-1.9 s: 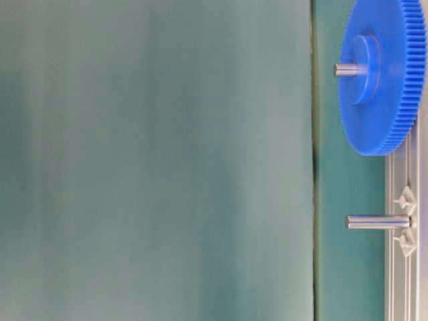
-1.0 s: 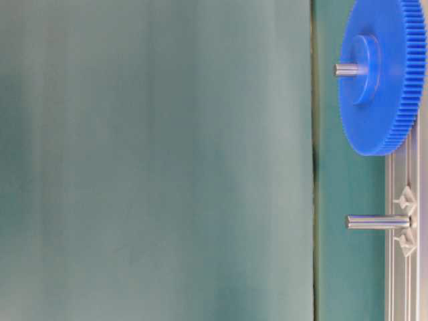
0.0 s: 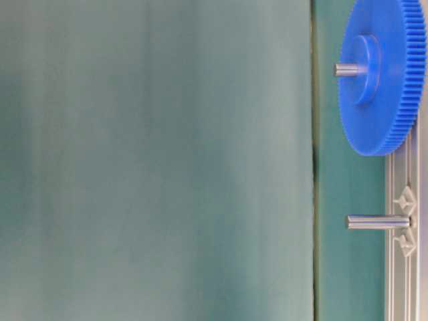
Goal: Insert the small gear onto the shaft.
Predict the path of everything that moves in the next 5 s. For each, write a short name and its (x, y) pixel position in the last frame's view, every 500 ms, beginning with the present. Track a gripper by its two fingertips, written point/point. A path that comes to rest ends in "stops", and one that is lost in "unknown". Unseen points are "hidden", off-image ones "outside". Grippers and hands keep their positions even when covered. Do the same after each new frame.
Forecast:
black robot gripper: outside outside (349, 277)/(343, 271) (401, 266)/(397, 260) outside outside outside outside outside outside outside

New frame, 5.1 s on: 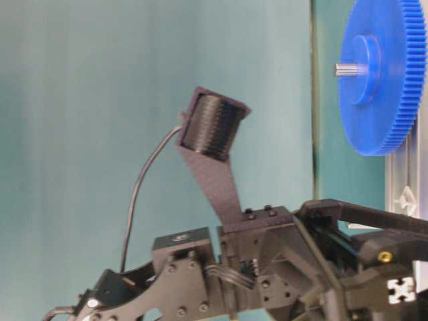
small blue gear: hidden hidden hidden hidden hidden hidden hidden hidden (384, 227) (314, 227) (280, 222)
black robot gripper: outside outside outside outside outside outside outside outside outside (306, 234)/(297, 219) (274, 226)/(266, 214)

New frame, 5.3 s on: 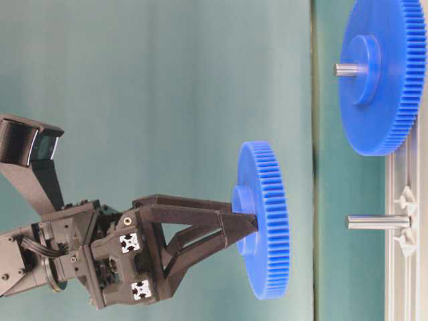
small blue gear: (263, 220) (295, 222) (328, 224) (348, 224) (350, 224) (351, 224) (352, 224) (363, 224) (378, 224) (393, 223) (393, 223)
black robot gripper: (257, 223)/(250, 211) (291, 224)/(282, 214) (324, 226)/(314, 216) (345, 227)/(335, 217) (347, 226)/(337, 216) (349, 227)/(338, 217) (349, 229)/(337, 216) (343, 228)/(331, 217) (336, 227)/(324, 219) (329, 226)/(317, 221) (292, 225)/(275, 216)

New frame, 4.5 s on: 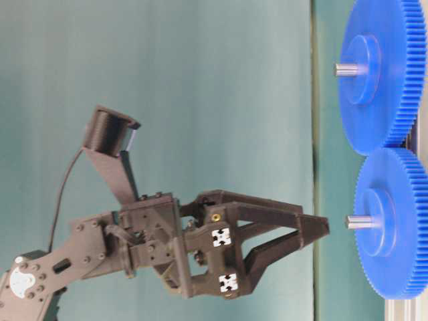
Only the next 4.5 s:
black robot gripper: (328, 226)/(317, 221) (291, 225)/(273, 216) (247, 225)/(233, 213) (243, 227)/(230, 217) (243, 227)/(230, 217) (243, 227)/(230, 217) (245, 227)/(231, 216) (248, 227)/(234, 216) stops

